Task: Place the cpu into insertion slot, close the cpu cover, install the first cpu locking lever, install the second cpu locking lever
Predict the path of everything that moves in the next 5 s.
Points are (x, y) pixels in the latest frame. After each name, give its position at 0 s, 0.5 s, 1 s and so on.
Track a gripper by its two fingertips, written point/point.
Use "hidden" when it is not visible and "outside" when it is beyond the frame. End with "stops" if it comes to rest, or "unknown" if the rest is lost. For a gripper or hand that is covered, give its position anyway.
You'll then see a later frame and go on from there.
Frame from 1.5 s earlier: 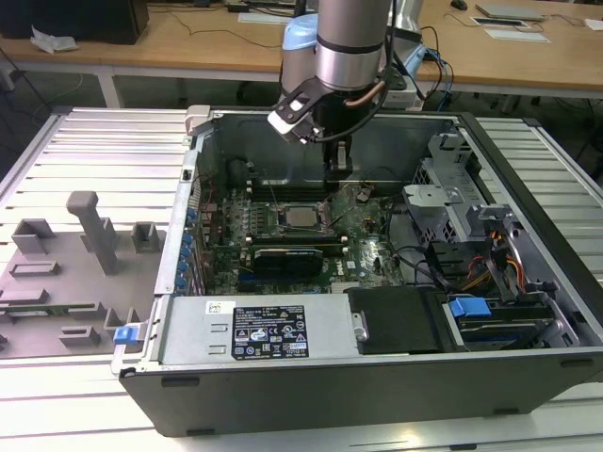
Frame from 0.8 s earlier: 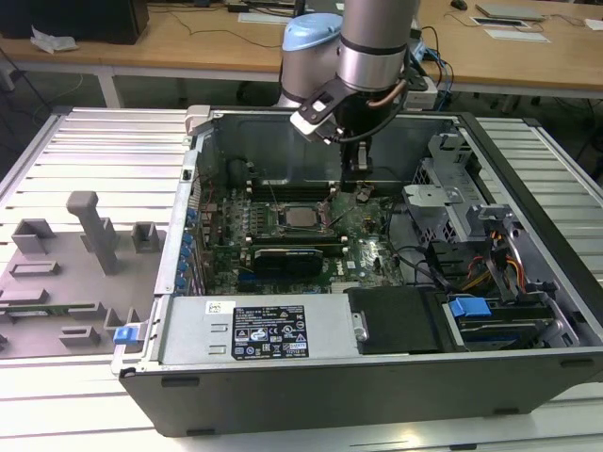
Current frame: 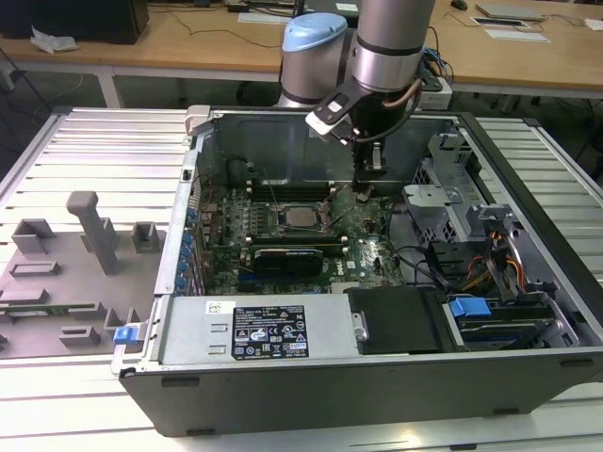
metal cpu cover: (327, 205) (327, 205) (327, 205) (326, 205) (324, 205) (323, 205) (318, 208) (311, 212) (304, 216) stops
cpu locking lever: (341, 217) (341, 217) (341, 217) (340, 217) (339, 217) (338, 217) (329, 219) (316, 222) (303, 225) stops
gripper: (362, 191)/(362, 190) (366, 191)/(366, 191) (365, 195)/(365, 194) (364, 199)/(364, 198) (355, 199)/(355, 199) (348, 199)/(348, 199) (346, 199)/(346, 199) (341, 199)/(341, 199) (334, 199)/(334, 199) (322, 200)/(322, 200) (320, 201)/(320, 201)

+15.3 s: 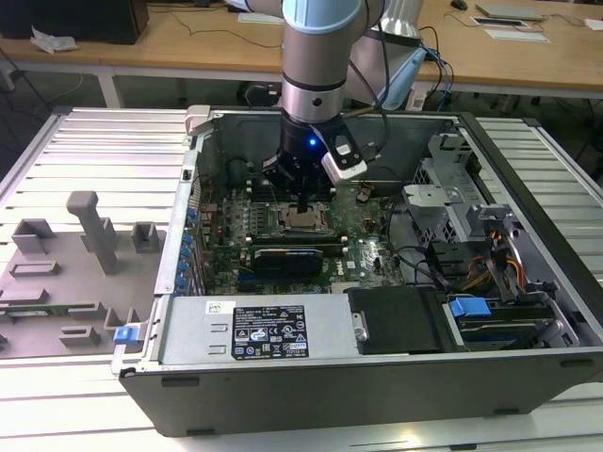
gripper: (304, 210)/(304, 210) (300, 213)/(300, 213) (292, 215)/(292, 215) stops

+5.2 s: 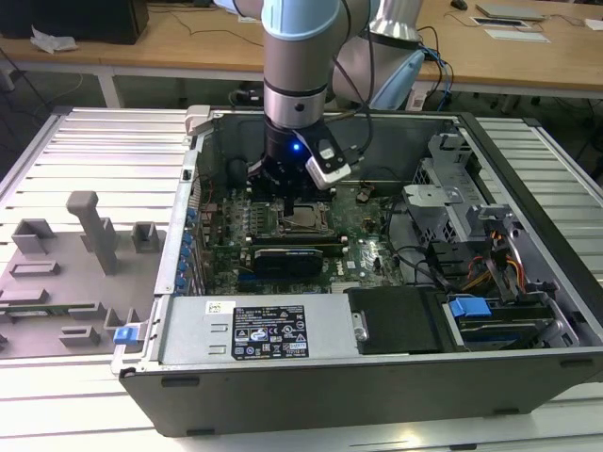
gripper: (291, 214)/(291, 214) (291, 212)/(291, 212) (296, 213)/(296, 213) (306, 214)/(305, 214) (306, 210)/(306, 210) (307, 204)/(307, 204) (307, 202)/(307, 202) stops

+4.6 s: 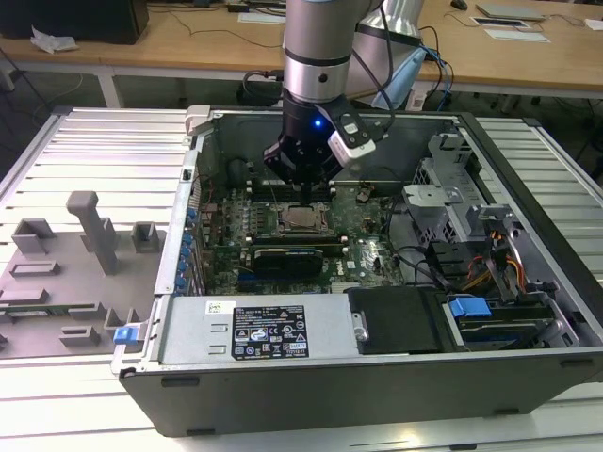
gripper: (307, 202)/(307, 202) (308, 197)/(307, 197) (308, 195)/(308, 195) (307, 195)/(306, 195) (302, 195)/(301, 195) (297, 195)/(297, 195) (291, 195)/(291, 195) (286, 195)/(285, 195) (278, 195)/(277, 195) (274, 192)/(274, 192) (272, 189)/(272, 190)

